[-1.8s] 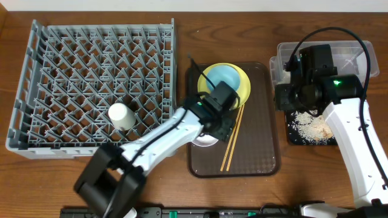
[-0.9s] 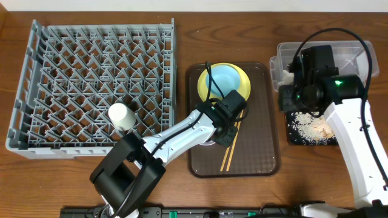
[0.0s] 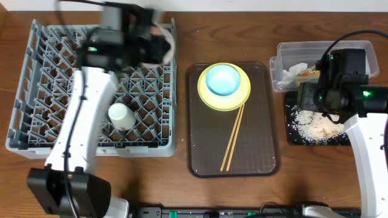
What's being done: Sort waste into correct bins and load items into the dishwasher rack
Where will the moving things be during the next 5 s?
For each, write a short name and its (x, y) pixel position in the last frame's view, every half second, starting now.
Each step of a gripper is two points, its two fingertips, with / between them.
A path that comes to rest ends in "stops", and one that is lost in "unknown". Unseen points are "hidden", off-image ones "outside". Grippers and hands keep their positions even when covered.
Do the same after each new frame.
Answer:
pale pink bowl: (157, 45) (140, 21) (143, 35) (143, 42) (139, 50) (140, 58) stops
left gripper: (168, 43)/(169, 47) (140, 18)/(141, 21) (141, 27)/(141, 30) (138, 31)/(139, 34) (132, 36)/(130, 44) (123, 37)/(115, 55) (137, 34)/(131, 52) (193, 55)/(204, 67) (216, 74)/(232, 86) (221, 81)/(228, 86) (210, 74)/(215, 77)

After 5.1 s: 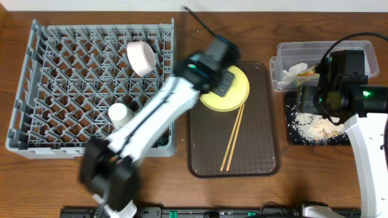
light blue bowl: hidden (155, 68) (143, 76) (140, 79) (137, 82) (138, 82) (141, 85) (141, 90) (139, 95) stops
left gripper: (207, 71)/(212, 75) (164, 60)/(165, 64) (142, 61)/(142, 64) (138, 63)/(138, 66) (134, 66)/(134, 68) (132, 64)/(133, 67) (137, 68)/(138, 70) (138, 71)/(135, 79) (140, 72)/(132, 89) (156, 69)/(151, 87) (171, 65)/(170, 85)

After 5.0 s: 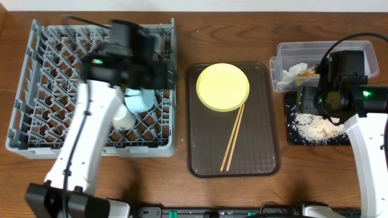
wooden chopstick: (231, 138) (231, 138) (230, 138) (228, 136) (224, 135) (215, 125) (181, 96) (162, 85) (163, 93) (163, 98) (162, 101)
left gripper: (171, 65)/(170, 85) (198, 104)/(215, 117) (222, 124)/(233, 131) (226, 128)/(233, 132) (226, 127)/(230, 129) (216, 119)/(219, 121) (180, 96)/(184, 97) (159, 83)/(165, 85) (164, 86)/(172, 88) (183, 93)/(193, 98) (215, 113)/(226, 120)

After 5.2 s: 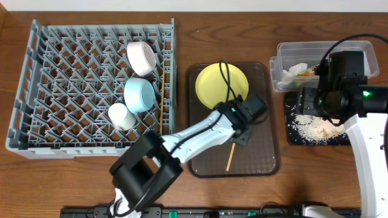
wooden chopstick: (236, 137) (231, 128) (227, 118) (198, 91) (167, 76) (165, 84) (168, 88) stops
left gripper: (230, 125)/(241, 131) (227, 120)/(235, 125) (224, 115)/(229, 118) (195, 93)/(199, 95) (165, 78)/(169, 78) (163, 81)/(167, 81) (160, 81)/(168, 83) (184, 81)/(197, 87) (215, 95)/(229, 105) (225, 102)/(231, 107) (225, 102)/(229, 106)

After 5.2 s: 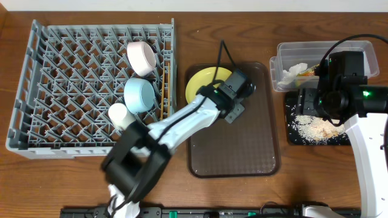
yellow plate: (213, 91) (189, 69) (167, 59) (164, 68) (167, 77) stops
left gripper: (225, 102)/(229, 105) (203, 72)/(205, 76) (177, 52)/(178, 56) (165, 55)/(165, 59) (165, 59)/(164, 65) (149, 48)/(151, 58) (121, 85)/(126, 105) (113, 100)/(128, 112) (105, 116)/(130, 120) (100, 125)/(131, 125) (97, 125)/(133, 125)
right gripper: (301, 101)/(335, 101) (301, 101)/(335, 101) (301, 101)/(335, 101) (301, 101)/(335, 101) (301, 101)/(335, 101) (296, 86)/(330, 86) (281, 93)/(316, 93) (287, 108)/(322, 108) (292, 123)/(328, 124) (296, 133)/(331, 134) (296, 127)/(331, 128)

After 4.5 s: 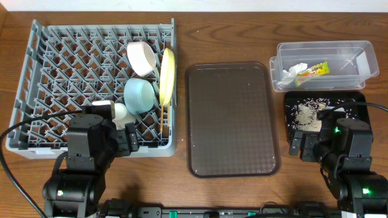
left gripper: (100, 125)/(131, 125) (97, 125)/(133, 125) (97, 125)/(133, 125) (97, 125)/(133, 125) (97, 125)/(133, 125) (97, 125)/(133, 125) (97, 125)/(133, 125) (90, 132)/(135, 132) (102, 126)/(138, 124) (107, 124)/(142, 124) (107, 124)/(142, 124)
right gripper: (296, 133)/(331, 134) (296, 127)/(331, 128) (287, 121)/(322, 122) (285, 122)/(320, 122) (282, 124)/(318, 122) stops

